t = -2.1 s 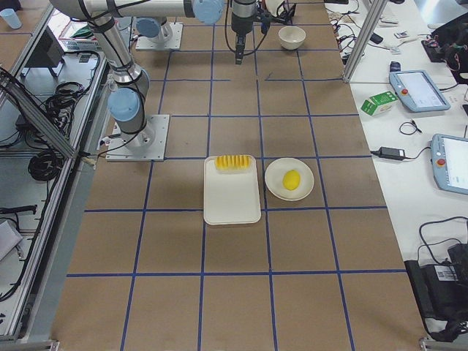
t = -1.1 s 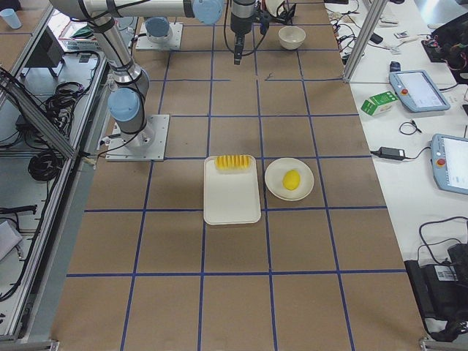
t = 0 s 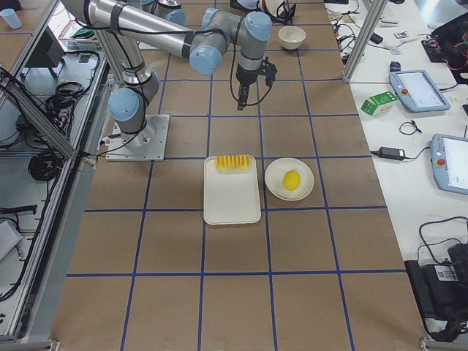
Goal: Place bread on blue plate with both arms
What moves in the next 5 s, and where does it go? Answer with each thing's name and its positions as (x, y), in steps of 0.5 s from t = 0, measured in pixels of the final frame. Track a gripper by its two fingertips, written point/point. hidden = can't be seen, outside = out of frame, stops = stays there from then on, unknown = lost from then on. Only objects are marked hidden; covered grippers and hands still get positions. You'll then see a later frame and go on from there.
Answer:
yellow ridged bread: (233, 162) (233, 162) (233, 162) (233, 162) (233, 162) (233, 162) (232, 161) (231, 159) (234, 149) (238, 133) (242, 117)
blue plate: (247, 1) (247, 1) (247, 1) (247, 1) (247, 1) (247, 1) hidden hidden hidden (242, 6) (245, 30)
black robot gripper: (240, 110)/(241, 105) (239, 122)/(240, 116) (239, 134)/(239, 128) (240, 153)/(241, 146) (242, 169)/(242, 161) (241, 170)/(241, 162) (241, 167)/(241, 160) (240, 163)/(240, 158) (242, 152)/(243, 147) (247, 134)/(248, 129) (251, 118)/(252, 113)

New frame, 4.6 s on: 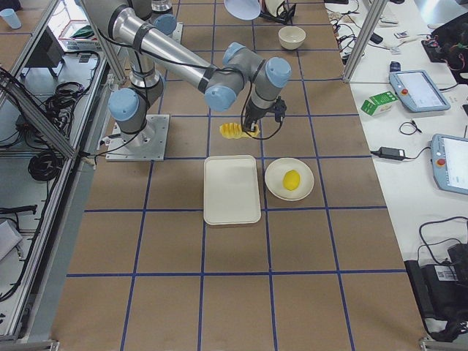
yellow ridged bread: (238, 131) (243, 116) (247, 100) (250, 85) (251, 75) (250, 73) (249, 73) (248, 76) stops
blue plate: (242, 6) (245, 32) (249, 59) (250, 74) stops
black robot gripper: (248, 132)/(249, 127) (251, 116)/(252, 112) (255, 101)/(256, 96) (257, 85)/(258, 81) (257, 75)/(257, 71) (255, 73)/(255, 70) (254, 73)/(254, 69) (254, 76)/(254, 71) (254, 75)/(254, 70) (255, 73)/(255, 68) (251, 71)/(251, 66)

